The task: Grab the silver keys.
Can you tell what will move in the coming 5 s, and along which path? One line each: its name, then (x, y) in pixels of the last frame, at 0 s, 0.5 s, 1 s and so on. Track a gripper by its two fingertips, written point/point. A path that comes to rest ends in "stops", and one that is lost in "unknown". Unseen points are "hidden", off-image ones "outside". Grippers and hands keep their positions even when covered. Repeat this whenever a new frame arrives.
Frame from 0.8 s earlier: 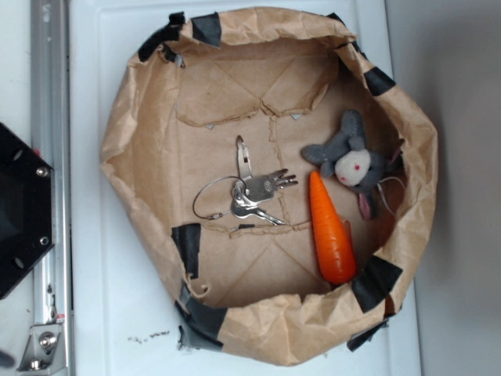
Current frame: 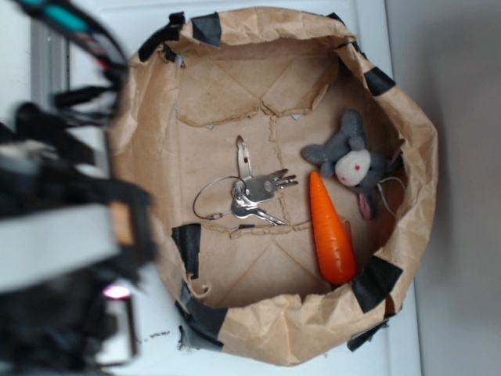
robot's right gripper: (103, 195)/(112, 313) (228, 171)/(237, 268) (218, 114)/(224, 193) (210, 114)/(213, 192) (211, 113)/(214, 191) (225, 144)/(231, 213) (224, 137)/(223, 203) (224, 142)/(225, 207) (219, 161)/(225, 214) (213, 178)/(215, 200) (216, 175)/(217, 193)

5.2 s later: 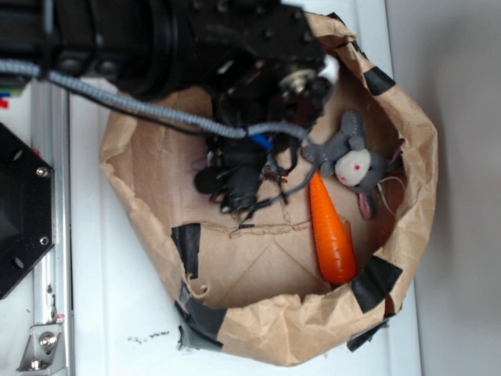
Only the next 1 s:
silver keys on wire ring: (243, 177) (249, 139) hidden
robot's right gripper: (221, 165)/(224, 183) (222, 119)/(227, 140) (233, 145)/(240, 165)

